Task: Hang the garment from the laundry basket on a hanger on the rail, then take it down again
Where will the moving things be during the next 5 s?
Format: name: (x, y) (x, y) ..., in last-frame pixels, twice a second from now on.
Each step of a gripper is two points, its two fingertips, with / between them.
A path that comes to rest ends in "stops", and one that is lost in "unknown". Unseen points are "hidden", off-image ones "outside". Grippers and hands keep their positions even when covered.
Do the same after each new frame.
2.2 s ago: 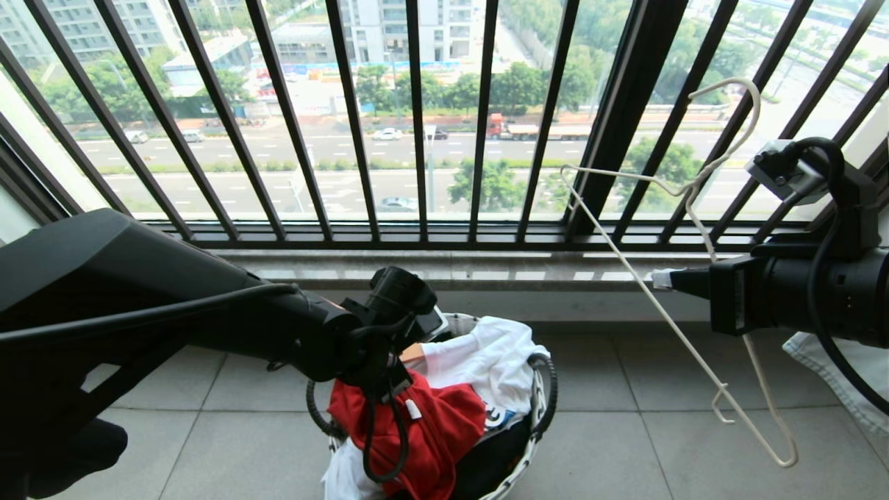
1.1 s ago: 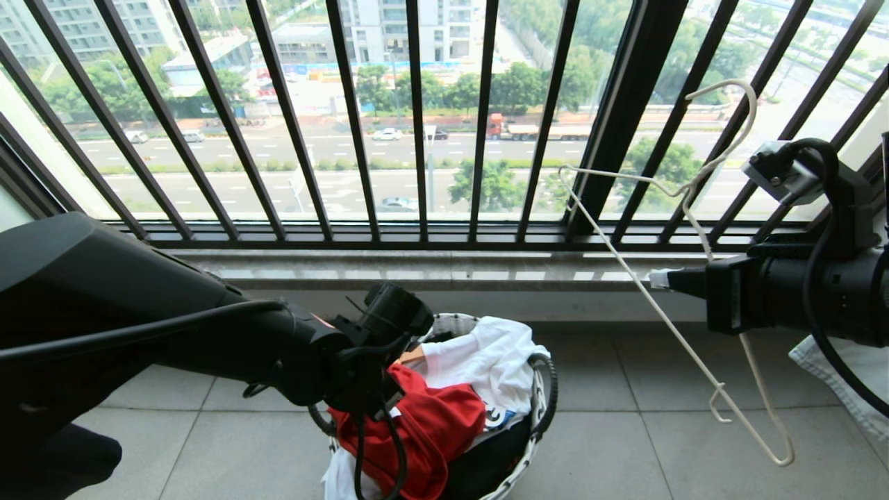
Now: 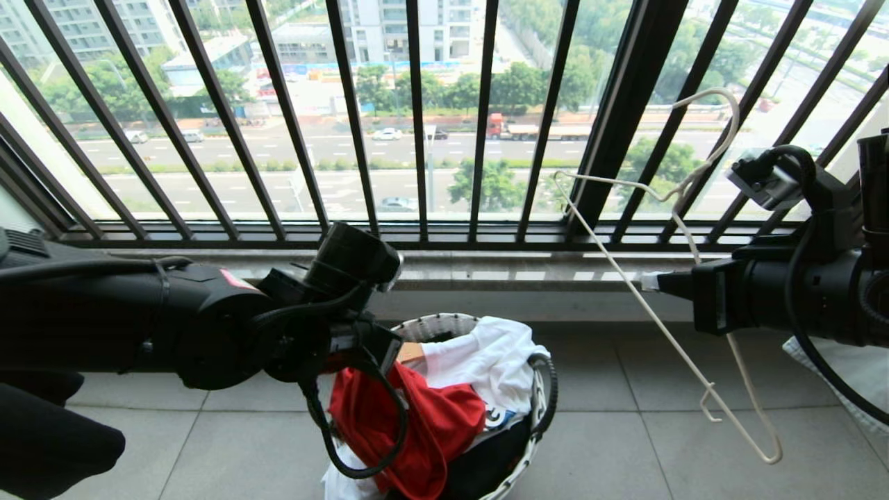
red T-shirt: (407, 426) (407, 423) (407, 419) (408, 414) (408, 413) (408, 415) (406, 405) (403, 389) (403, 389) (402, 385) (397, 381)
white wire hanger: (676, 269) (676, 272) (676, 274) (677, 274) (676, 274) (671, 281) (638, 326) (593, 385) (597, 406) (561, 390) (533, 365)
robot's left gripper: (377, 334)/(379, 335) (373, 321)/(375, 322) (376, 318)/(378, 319) (384, 290)/(387, 291) (385, 288)/(388, 288) (386, 294)/(388, 295) (385, 259)/(387, 260) (382, 228)/(384, 228) (379, 231)/(381, 231) (376, 226)/(379, 225) (372, 212)/(375, 212)
robot's right gripper: (647, 285)/(650, 284) (646, 286)/(649, 286) (646, 288)/(649, 288) (647, 290)/(649, 289) (646, 290)/(649, 289) (646, 292)/(648, 291) (610, 337)/(613, 335) (591, 411)/(593, 409) (619, 449)/(620, 446) (586, 443)/(588, 439) (539, 405)/(541, 402)

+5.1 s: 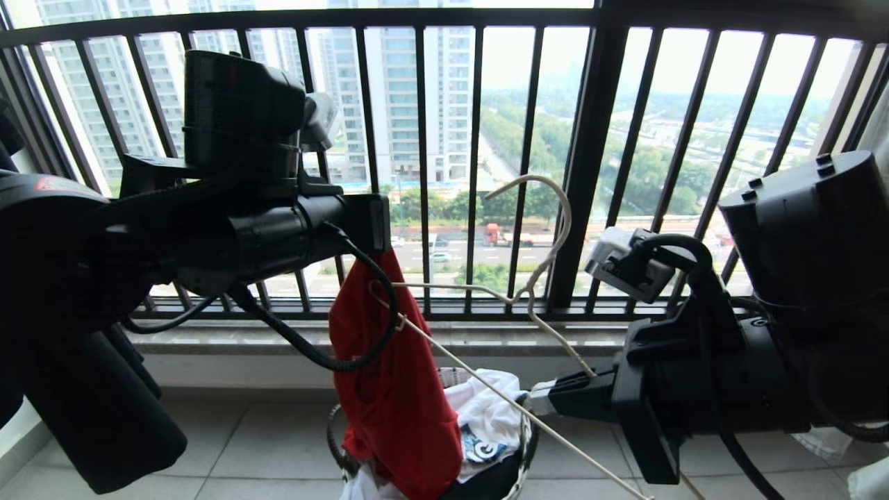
red T-shirt: (396, 381) (397, 378) (405, 383) (413, 389) (417, 388) (421, 384) (400, 371) (399, 372) (407, 375) (414, 375) (419, 374)
white wire hanger: (529, 361) (538, 342) (542, 340) (544, 340) (538, 347) (534, 347) (543, 344) (553, 323) (550, 320) (540, 327) (532, 333)
robot's left gripper: (373, 212)/(376, 212) (372, 219)/(375, 220) (380, 218)/(383, 219) (426, 243)/(429, 243) (444, 249)/(447, 249) (405, 219)/(409, 219) (362, 198)/(365, 197) (384, 207)/(387, 206) (419, 226)/(422, 225) (446, 233)/(450, 233) (399, 204)/(402, 203)
robot's right gripper: (537, 402)/(538, 399) (551, 365)/(553, 363) (564, 347)/(566, 345) (553, 348)/(555, 346) (534, 339)/(536, 337) (536, 346)/(539, 345) (555, 357)/(557, 355) (559, 337)/(561, 335) (553, 316)/(555, 314) (541, 325)/(543, 323) (544, 335)/(547, 334)

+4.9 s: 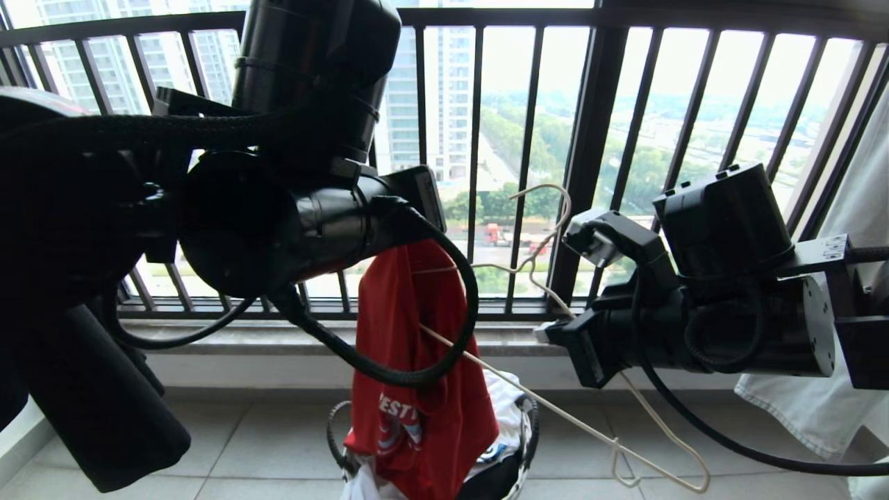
red T-shirt: (421, 375) (407, 365) (404, 368) (400, 362) (402, 361) (407, 361) (428, 356) (438, 352) (444, 337) (473, 340) (481, 340)
white wire hanger: (531, 333) (538, 328) (536, 320) (520, 319) (511, 320) (503, 321) (496, 310) (493, 299) (495, 285) stops
robot's left gripper: (407, 209)/(410, 209) (376, 191)/(379, 190) (393, 194)/(396, 193) (415, 202)/(418, 201) (435, 209)/(439, 208) (457, 219)/(461, 218) (496, 206)/(500, 205) (527, 185)/(531, 184) (539, 180)/(544, 179) (567, 179)/(573, 178) (485, 187)/(489, 186)
robot's right gripper: (543, 335)/(545, 333) (551, 333)/(554, 332) (550, 325)/(552, 324) (539, 317)/(542, 315) (532, 320)/(535, 319) (519, 323)/(521, 322) (504, 302)/(506, 301) (495, 291)/(498, 291) (497, 280)/(500, 280) stops

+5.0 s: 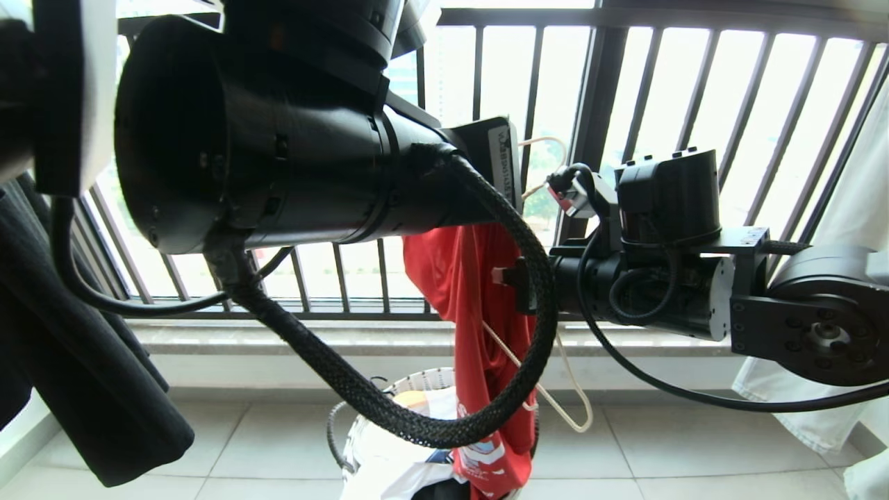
red T-shirt: (481, 340) (479, 338) (484, 332) (481, 332) (467, 338) (453, 343) (448, 344) stops
white wire hanger: (496, 281) (500, 279) (506, 280) (509, 286) (502, 290) (495, 294) (494, 296) stops
robot's left gripper: (485, 187)/(489, 186) (475, 193)/(482, 192) (429, 189)/(504, 183) (308, 163)/(394, 162) (304, 207)/(307, 207) (296, 257)/(298, 256) (305, 281)/(315, 281) (307, 274)/(322, 274) (305, 271)/(312, 266) (311, 272)/(310, 266) (321, 279)/(321, 275)
robot's right gripper: (499, 277)/(502, 276) (502, 276)/(505, 276) (507, 273)/(510, 273) (512, 288)/(515, 287) (500, 288)/(502, 287) (491, 311)/(493, 310) (489, 310)/(491, 309) (491, 309)/(493, 308) (491, 312)/(492, 311) (487, 314)/(489, 313) (483, 318)/(485, 316)

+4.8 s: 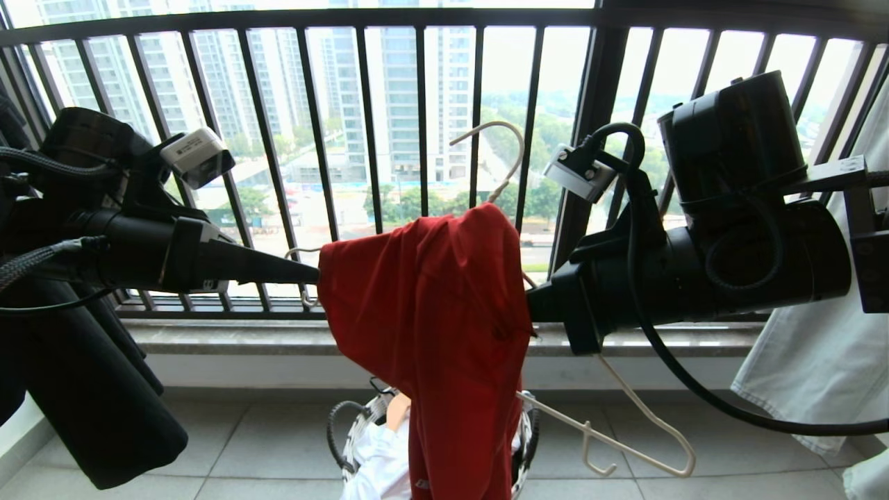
red T-shirt: (442, 344) (441, 344) (440, 343) (441, 343) (442, 342) (444, 341) (443, 340) (437, 336) (431, 332) (422, 327) (409, 330)
white wire hanger: (489, 297) (488, 297) (488, 296) (488, 296) (490, 295) (491, 293) (492, 292) (498, 286) (504, 281) (508, 276) (514, 271)
robot's left gripper: (316, 276)/(315, 270) (317, 272)/(318, 270) (305, 270)/(316, 274) (315, 269)/(327, 278) (328, 281)/(333, 292) (330, 282)/(333, 292) (331, 283)/(332, 285) (317, 268)/(317, 268) (281, 226)/(281, 226) (250, 192)/(251, 192) (239, 181)/(241, 180)
robot's right gripper: (485, 316)/(486, 315) (483, 317)/(485, 316) (485, 315)/(487, 313) (485, 315)/(487, 314) (486, 315)/(487, 314) (486, 315)/(488, 313) (487, 316)/(489, 315) (485, 322)/(487, 320) (499, 299)/(500, 298) (504, 293)/(505, 292) (506, 291)/(508, 290)

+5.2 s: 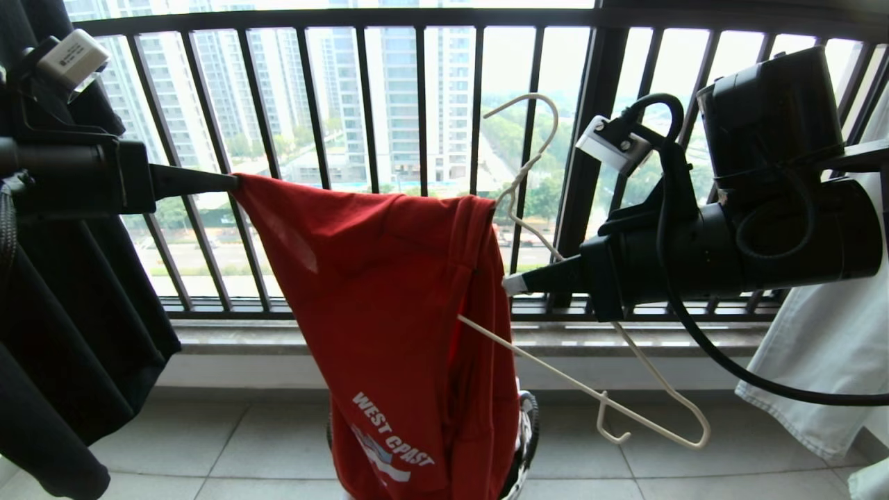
red T-shirt: (404, 333) (405, 331) (415, 335) (441, 336) (442, 330) (444, 328) (443, 328) (442, 328) (442, 332) (442, 338) (442, 344)
white wire hanger: (517, 268) (521, 265) (527, 261) (529, 258) (527, 244) (521, 238) (514, 240) (508, 241) (502, 246) (497, 253) (492, 260)
robot's left gripper: (236, 181)/(238, 181) (238, 184)/(239, 184) (242, 191)/(244, 191) (237, 203)/(260, 200) (318, 242)/(355, 250) (392, 223)/(463, 246) (413, 223)/(489, 250) (429, 230)/(464, 243) (441, 220)/(444, 221) (457, 176)/(460, 176) (479, 188)/(482, 189)
robot's right gripper: (510, 286)/(512, 286) (514, 281)/(516, 280) (518, 276)/(520, 275) (519, 275)/(520, 274) (515, 261)/(517, 261) (505, 246)/(508, 246) (496, 252)/(498, 252) (497, 251)/(500, 251) (497, 251)/(499, 251) (492, 259)/(494, 259) (484, 267)/(487, 267)

